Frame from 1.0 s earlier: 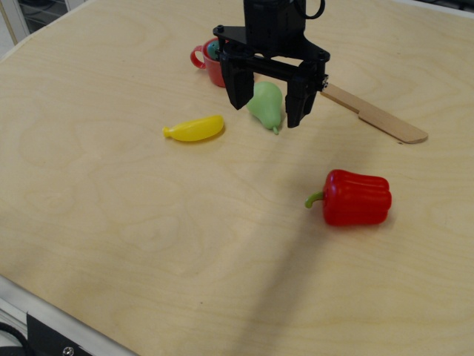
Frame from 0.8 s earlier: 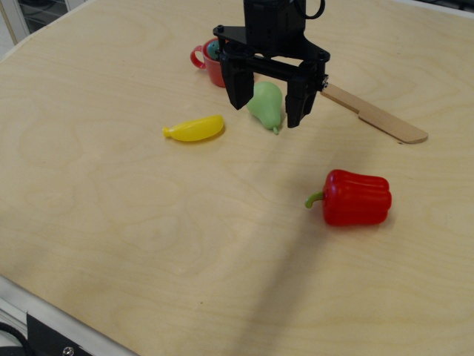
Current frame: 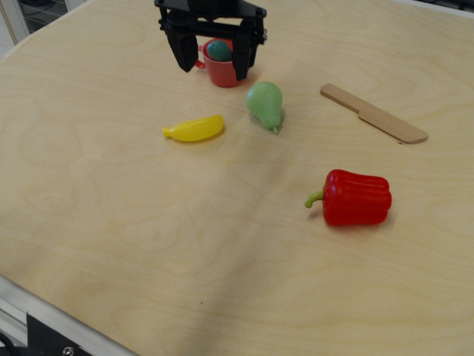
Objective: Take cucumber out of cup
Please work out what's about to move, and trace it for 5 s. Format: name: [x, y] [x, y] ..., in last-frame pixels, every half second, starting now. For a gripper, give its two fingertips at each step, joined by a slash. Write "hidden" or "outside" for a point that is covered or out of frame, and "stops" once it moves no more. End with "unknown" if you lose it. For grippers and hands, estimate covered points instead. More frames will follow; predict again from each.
teal toy cucumber: [224, 57] [224, 57] [224, 57] [224, 57] [227, 57] [223, 43] [220, 29] [215, 27] [227, 68] [214, 130] [210, 169]
black robot gripper: [187, 72]/[240, 80] [165, 50]/[208, 60] [184, 42]/[224, 53] [197, 48]/[235, 59] [216, 56]/[235, 62] [213, 42]/[231, 47] [210, 28]/[228, 33] [202, 26]/[223, 32] [213, 67]/[237, 74] [199, 131]/[223, 140] [194, 174]/[216, 183]

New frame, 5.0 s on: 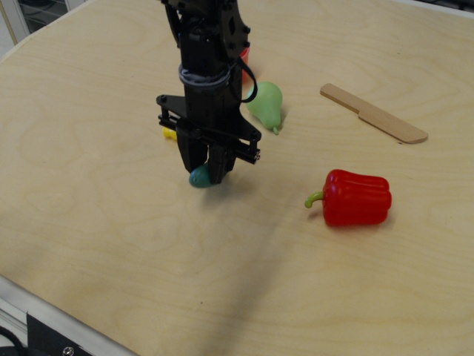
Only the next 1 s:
teal toy cucumber: [210, 169] [204, 178] [202, 178]
black robot gripper: [194, 174]/[216, 183] [181, 182]/[212, 195] [169, 166]/[220, 186]

